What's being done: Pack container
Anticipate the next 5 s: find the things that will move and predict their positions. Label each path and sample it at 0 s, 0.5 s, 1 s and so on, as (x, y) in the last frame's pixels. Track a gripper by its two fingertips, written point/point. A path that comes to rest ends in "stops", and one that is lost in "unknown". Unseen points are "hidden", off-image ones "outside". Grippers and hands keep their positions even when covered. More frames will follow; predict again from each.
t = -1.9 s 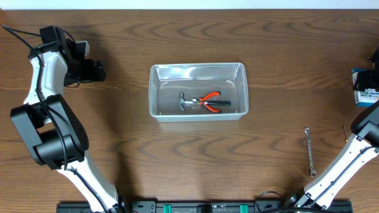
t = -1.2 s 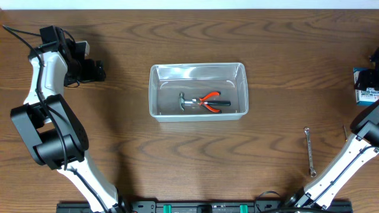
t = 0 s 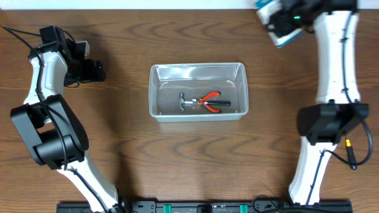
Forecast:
blue and white box: (278, 21) (248, 48) (218, 74) (211, 87) (210, 91) (209, 91) (210, 96) (210, 100) stops
robot's right gripper: (265, 29)/(283, 17) (212, 67)/(220, 48) (211, 87)/(215, 69) (211, 99)/(214, 83) (209, 97)/(212, 81) (209, 101)/(212, 85) (209, 110)/(214, 89) (202, 96)/(212, 75) (212, 65)/(234, 43) (221, 66)/(249, 48) (269, 105)/(308, 93)

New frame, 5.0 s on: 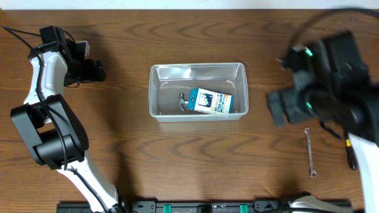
robot's right gripper: (269, 105)/(308, 93) (284, 123)/(324, 119) (283, 115)/(319, 114) (293, 126)/(324, 130) (296, 125)/(324, 130) (287, 128)/(315, 127) (294, 135)/(326, 132) (295, 141)/(327, 136) (297, 143)/(328, 140) (300, 146)/(331, 145) (297, 147)/(327, 143)

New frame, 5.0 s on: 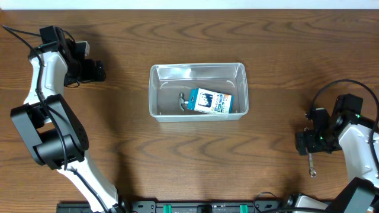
silver wrench: (310, 152) (310, 152) (310, 152) (310, 152) (310, 152) (310, 152) (310, 152) (310, 152) (310, 152) (312, 148) (315, 132)
robot's right gripper: (297, 147)/(327, 143) (294, 145)/(322, 142) (292, 148)/(319, 144) (292, 148)/(319, 144) (292, 148)/(319, 145) (292, 148)/(320, 146) (293, 148)/(320, 146) (298, 147)/(315, 146) (302, 146)/(312, 146) (309, 145)/(310, 145) (318, 129)/(319, 129)

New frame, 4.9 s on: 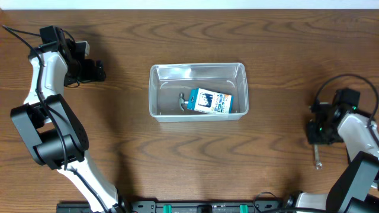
silver wrench: (315, 144) (313, 85) hidden hidden hidden (213, 89) (213, 91) (209, 96) stops
robot's right gripper: (315, 136)/(316, 136) (307, 77)/(309, 77) (237, 45)/(238, 44) (221, 39)/(221, 38) (209, 59)/(209, 58) (207, 87)/(207, 86) (206, 91)/(207, 89) (205, 93)/(207, 87) (195, 70)/(208, 42) (235, 78)/(256, 49) (315, 81)/(366, 64)

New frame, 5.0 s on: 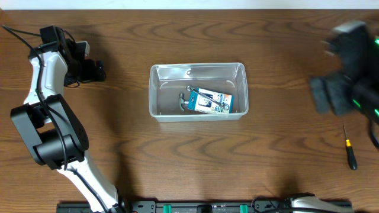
robot's right gripper: (315, 81)/(366, 64) (339, 120)/outside (337, 129)/(378, 127) (349, 131)/outside (354, 131)/outside (341, 139)/(373, 141) (344, 147)/(377, 146) (351, 151)/outside (352, 153)/outside (347, 155)/outside (346, 153)/(378, 153)

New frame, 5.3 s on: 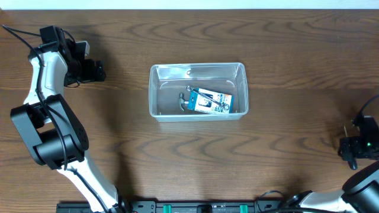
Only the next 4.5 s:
black and yellow screwdriver: (349, 148) (349, 148) (349, 148) (349, 148) (349, 148) (348, 148) (346, 148) (346, 149) (343, 137) (328, 101)
robot's right gripper: (341, 154)/(372, 153) (338, 150)/(369, 148) (335, 150)/(364, 149) (335, 150)/(364, 149) (339, 149)/(358, 148) (340, 150)/(355, 150) (343, 151)/(352, 151) (345, 150)/(349, 150) (342, 141)/(346, 141) (328, 102)/(332, 101)

